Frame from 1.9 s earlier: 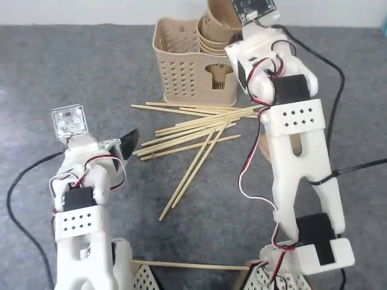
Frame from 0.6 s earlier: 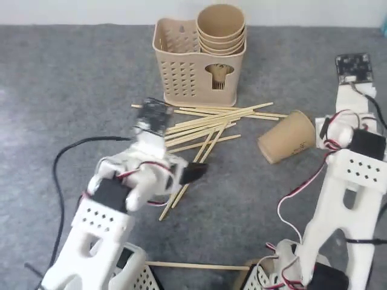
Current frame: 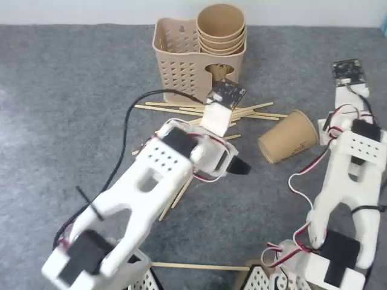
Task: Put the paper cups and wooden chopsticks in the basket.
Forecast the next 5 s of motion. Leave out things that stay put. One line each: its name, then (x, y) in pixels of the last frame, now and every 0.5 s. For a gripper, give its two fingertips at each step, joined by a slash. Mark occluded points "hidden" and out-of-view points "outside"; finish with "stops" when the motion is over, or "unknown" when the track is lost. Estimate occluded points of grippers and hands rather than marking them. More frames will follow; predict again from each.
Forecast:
brown paper cup: (288, 137) (288, 137) (285, 136) (278, 133) (270, 133) (272, 138) (282, 144) (282, 143) (282, 142) (280, 142) (278, 143)
left gripper: (209, 154)/(250, 171) (210, 155)/(251, 172) (210, 155)/(251, 172) (208, 153)/(249, 169) (202, 149)/(243, 162) (195, 147)/(237, 157) (191, 145)/(233, 154) (197, 145)/(239, 154) (211, 144)/(255, 152) (223, 144)/(262, 149) (223, 144)/(243, 148)
right gripper: (324, 137)/(345, 138) (308, 138)/(330, 129) (299, 138)/(318, 127) (295, 134)/(313, 122) (290, 134)/(308, 122) (285, 138)/(303, 127) (291, 150)/(309, 141) (296, 157)/(314, 149) (294, 156)/(312, 149) (291, 154)/(309, 148) (309, 156)/(329, 156)

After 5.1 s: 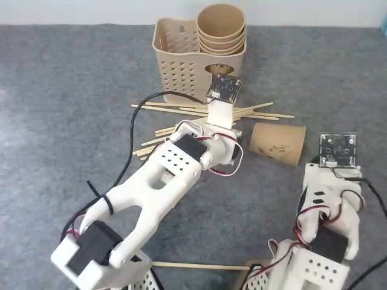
brown paper cup: (278, 143) (278, 143) (278, 143) (276, 141) (271, 137) (262, 127) (256, 124) (252, 123) stops
left gripper: (223, 144)/(239, 147) (233, 140)/(247, 142) (245, 137)/(259, 140) (245, 133)/(259, 136) (239, 130)/(253, 132) (231, 131)/(244, 134) (222, 133)/(235, 135) (203, 128)/(217, 128) (184, 117)/(202, 117) (176, 111)/(200, 113) (169, 111)/(195, 114)
right gripper: (314, 157)/(334, 159) (317, 155)/(336, 158) (313, 154)/(333, 158) (300, 147)/(314, 141) (283, 134)/(292, 121) (265, 115)/(275, 107) (254, 113)/(266, 108) (244, 115)/(257, 111) (249, 120)/(264, 116) (261, 123)/(280, 118) (263, 118)/(285, 116)

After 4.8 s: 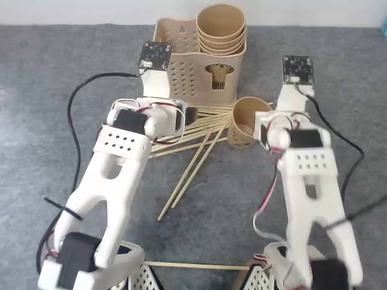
brown paper cup: (250, 123) (250, 123) (245, 83) (241, 43) (236, 19) (229, 17) (224, 16) (225, 16) (226, 17) (225, 17) (223, 22)
left gripper: (171, 111)/(197, 114) (166, 111)/(192, 113) (161, 110)/(188, 110) (156, 108)/(183, 107) (153, 107)/(180, 105) (153, 107)/(180, 105) (153, 107)/(180, 104) (152, 108)/(179, 107) (151, 110)/(178, 110) (145, 111)/(172, 110) (143, 110)/(170, 108)
right gripper: (264, 118)/(286, 115) (262, 118)/(282, 117) (263, 76)/(278, 74) (264, 35)/(274, 31) (261, 9)/(268, 5) (251, 9)/(258, 5) (243, 13)/(252, 10) (245, 38)/(262, 35) (247, 63)/(272, 60) (235, 67)/(256, 61) (230, 46)/(245, 41)

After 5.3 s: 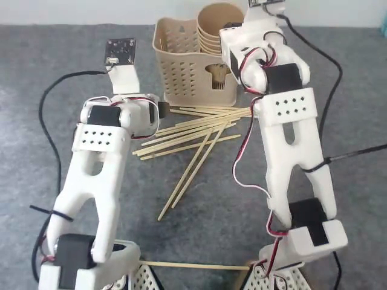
wooden chopstick: (189, 265) (189, 265) (189, 265) (189, 265) (189, 265) hidden hidden hidden hidden hidden (183, 121)
left gripper: (143, 110)/(170, 108) (140, 114)/(164, 114) outside outside outside outside outside outside outside outside outside
right gripper: (226, 26)/(238, 23) (255, 76)/(272, 71) (225, 160)/(234, 150) (195, 244)/(195, 229) (173, 278)/(172, 263) (178, 275)/(178, 260) (177, 272)/(177, 261) (175, 268)/(175, 263) (168, 267)/(168, 263) (174, 209)/(176, 204) (180, 123)/(184, 118)

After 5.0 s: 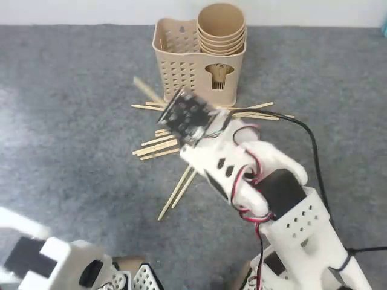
wooden chopstick: (183, 121) (200, 25) (197, 12) (191, 38) (190, 47) (190, 51) (190, 54) stops
wooden chopstick: (186, 174) (186, 174) (186, 174) (186, 174) (186, 174) (186, 174) (186, 174) (187, 174) (188, 174) (193, 171) (193, 163)
left gripper: outside (56, 141)/(82, 136) (100, 157)/(125, 156) (106, 157)/(131, 157) (127, 156)/(149, 159) (151, 155)/(170, 162) (173, 157)/(189, 167) (186, 167)/(200, 178) (190, 171)/(204, 182) (193, 168)/(200, 174) (191, 159)/(196, 163)
right gripper: (180, 123)/(184, 118) (193, 26)/(203, 25) (189, 0)/(200, 0) (191, 1)/(202, 0) (219, 42)/(232, 42) (255, 93)/(270, 95) (280, 139)/(296, 141) (268, 160)/(282, 161) (266, 163)/(280, 163) (265, 166)/(279, 167) (264, 169)/(277, 170)

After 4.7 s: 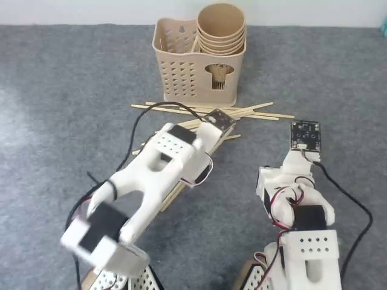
wooden chopstick: (195, 170) (192, 158) (181, 92) (172, 38) (176, 24) (181, 32) (183, 40) (186, 48) stops
wooden chopstick: (200, 165) (197, 152) (186, 83) (175, 31) (179, 18) (183, 28) (186, 38) (188, 48) stops
left gripper: (193, 167)/(198, 171) (189, 153)/(194, 158) (178, 91)/(184, 93) (173, 23)/(182, 23) (177, 1)/(184, 2) (161, 4)/(178, 5) (132, 8)/(165, 11) (103, 12)/(151, 17) (118, 66)/(163, 79) (145, 132)/(180, 155) (158, 134)/(183, 157)
right gripper: (265, 168)/(278, 169) (263, 170)/(276, 170) (249, 178)/(262, 177) stops

